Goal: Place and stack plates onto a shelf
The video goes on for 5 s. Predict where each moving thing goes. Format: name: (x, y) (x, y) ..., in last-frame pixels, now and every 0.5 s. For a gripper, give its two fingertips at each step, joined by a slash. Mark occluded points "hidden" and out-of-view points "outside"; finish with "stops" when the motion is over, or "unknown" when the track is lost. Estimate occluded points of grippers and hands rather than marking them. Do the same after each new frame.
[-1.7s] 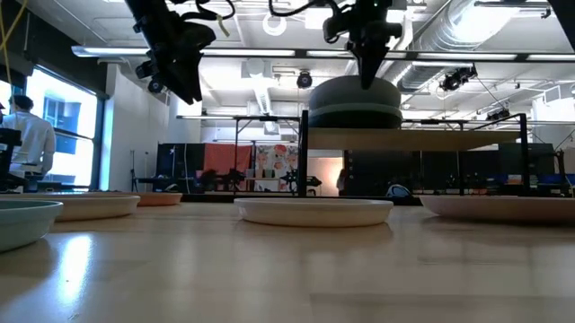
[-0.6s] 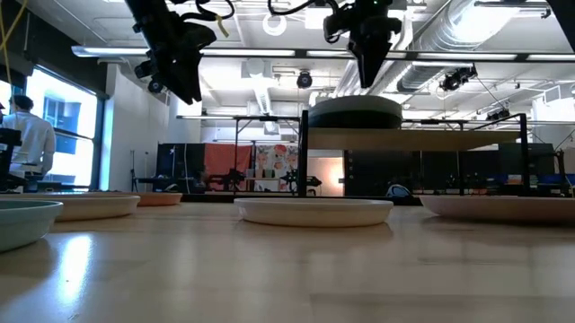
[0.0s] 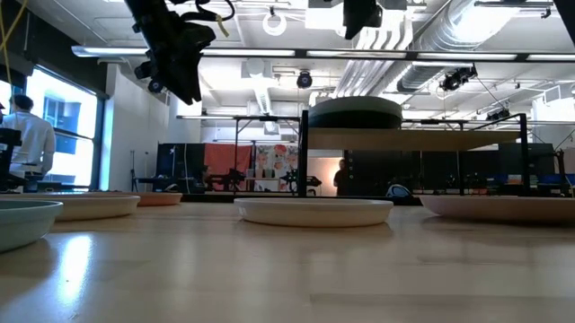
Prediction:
pink plate: (510, 207) (510, 207) (510, 207) (510, 207) (510, 207) (508, 200) (497, 170) (458, 113) (423, 91) (391, 79) (358, 68)
robot's left gripper: (193, 104)/(199, 101) (195, 102)/(199, 97) (197, 100)/(198, 96) (198, 100)/(199, 95) (198, 100)/(200, 95) (198, 100)/(200, 95) (199, 99)/(201, 95) (207, 95)/(209, 91) stops
robot's right gripper: (348, 27)/(349, 37) (362, 56)/(367, 64) (421, 114)/(429, 115) (458, 173)/(466, 169) (478, 223)/(486, 218) (479, 209)/(480, 209) (451, 151)/(452, 151) (413, 71)/(413, 71) (390, 8)/(390, 8) outside (370, 47)/(370, 47)

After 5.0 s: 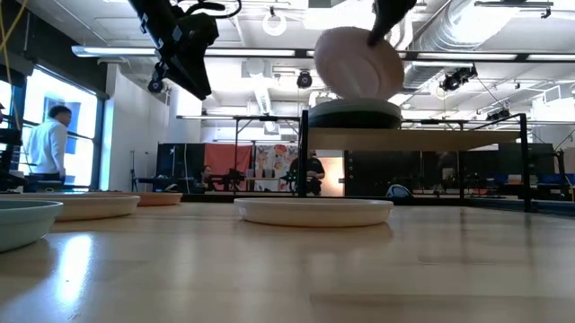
pink plate: (358, 68) (354, 84) (351, 97) (353, 100) (354, 102) (355, 104) stops
robot's left gripper: (205, 98)/(209, 95) (205, 100)/(209, 97) (207, 111)/(211, 109) (203, 115)/(207, 112) (194, 118)/(198, 116) (194, 118)/(198, 116) (193, 118)/(197, 116) (169, 136)/(175, 135) (146, 172)/(153, 172) (134, 190)/(140, 191) (124, 203)/(129, 205)
robot's right gripper: (370, 47)/(370, 47) (376, 90)/(376, 90) (370, 95)/(370, 95) (374, 94)/(369, 92) (362, 78)/(360, 77) (365, 104)/(364, 104) (361, 107)/(360, 107) (348, 57)/(350, 59) (343, 44)/(345, 47) stops

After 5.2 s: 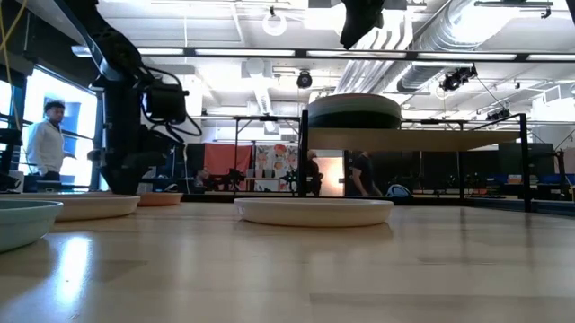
orange plate: (131, 198) (129, 192) (156, 150) (202, 86) (221, 79) (236, 65) (246, 53) (253, 50) (260, 55) (296, 74) (322, 71)
robot's left gripper: (125, 204)/(130, 206) (137, 195)/(137, 195) (157, 149)/(157, 149) (172, 77)/(172, 77) (177, 79)/(177, 79) (192, 72)/(192, 72) (208, 61)/(208, 61) (210, 59)/(208, 60) (210, 67)/(201, 70) (219, 40)/(211, 40) (226, 54)/(222, 58)
robot's right gripper: (343, 44)/(346, 48) (341, 40)/(345, 45) (334, 21)/(340, 28) (327, 12)/(337, 20) (308, 24)/(319, 32) (302, 43)/(314, 49) (302, 44)/(314, 50) (307, 45)/(309, 46) (310, 46)/(310, 46) (344, 58)/(344, 58) (357, 58)/(357, 58)

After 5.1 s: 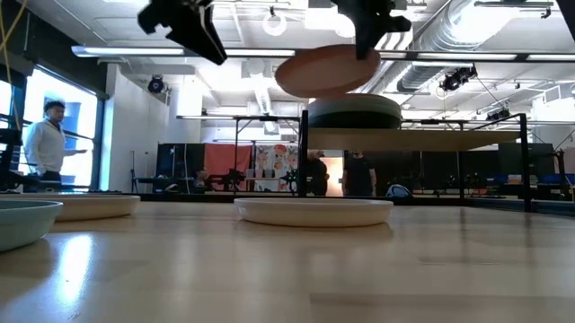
orange plate: (327, 71) (355, 59) (380, 55) (406, 67) (438, 95) (440, 113) (443, 121) (446, 127) stops
robot's left gripper: (226, 59)/(224, 63) (223, 79)/(223, 83) (220, 87)/(221, 91) (219, 90)/(219, 93) (218, 91)/(218, 94) (218, 91)/(218, 94) (218, 90)/(219, 94) (204, 102)/(205, 104) (166, 136)/(170, 132) (120, 155)/(123, 153) (111, 151)/(116, 147)
robot's right gripper: (361, 59)/(361, 59) (385, 51)/(385, 51) (408, 44)/(408, 44) (440, 57)/(440, 57) (479, 86)/(479, 86) (480, 111)/(480, 111) (478, 114)/(485, 114) (465, 103)/(473, 104) (438, 78)/(445, 83) (431, 65)/(439, 71) (419, 75)/(427, 80)

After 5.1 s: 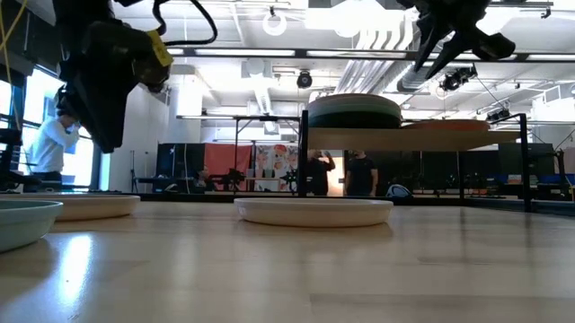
beige plate: (61, 206) (61, 206) (59, 206) (80, 196) (133, 146) (192, 89) (210, 81) (225, 72) (232, 69) (236, 70) (239, 70)
robot's left gripper: (111, 153)/(117, 149) (110, 185)/(117, 184) (97, 220)/(102, 223) (90, 204)/(90, 204) (98, 131)/(98, 130) (137, 85)/(137, 85) (147, 81)/(147, 81) (160, 78)/(160, 78) (172, 74)/(172, 74) (181, 72)/(178, 72) (187, 74)/(176, 77)
robot's right gripper: (416, 72)/(424, 78) (409, 61)/(417, 67) (409, 59)/(415, 66) (404, 56)/(411, 63) (364, 40)/(369, 48) (315, 54)/(321, 63) (294, 65)/(301, 75) (291, 64)/(298, 73) (293, 67)/(297, 73) (296, 72)/(297, 72) (300, 76)/(300, 76)

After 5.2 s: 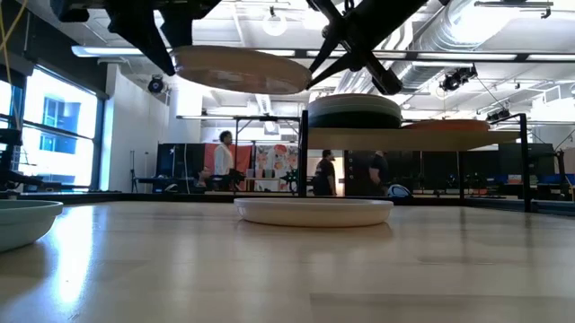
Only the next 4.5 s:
beige plate: (241, 70) (264, 71) (291, 77) (359, 70) (414, 55) (451, 69) (446, 95) (444, 109) (445, 121) (446, 123)
robot's left gripper: (193, 72)/(177, 76) (193, 67)/(177, 69) (207, 62)/(195, 66) (214, 71)/(205, 75) (219, 90)/(215, 93) (220, 98)/(219, 102) (217, 104)/(216, 107) stops
robot's right gripper: (304, 81)/(304, 81) (321, 82)/(321, 82) (341, 90)/(342, 90) (408, 73)/(408, 73) (462, 58)/(462, 58) (495, 62)/(495, 62) (490, 79)/(490, 79) (484, 93)/(484, 93) (480, 97)/(483, 97) (453, 94)/(463, 96)

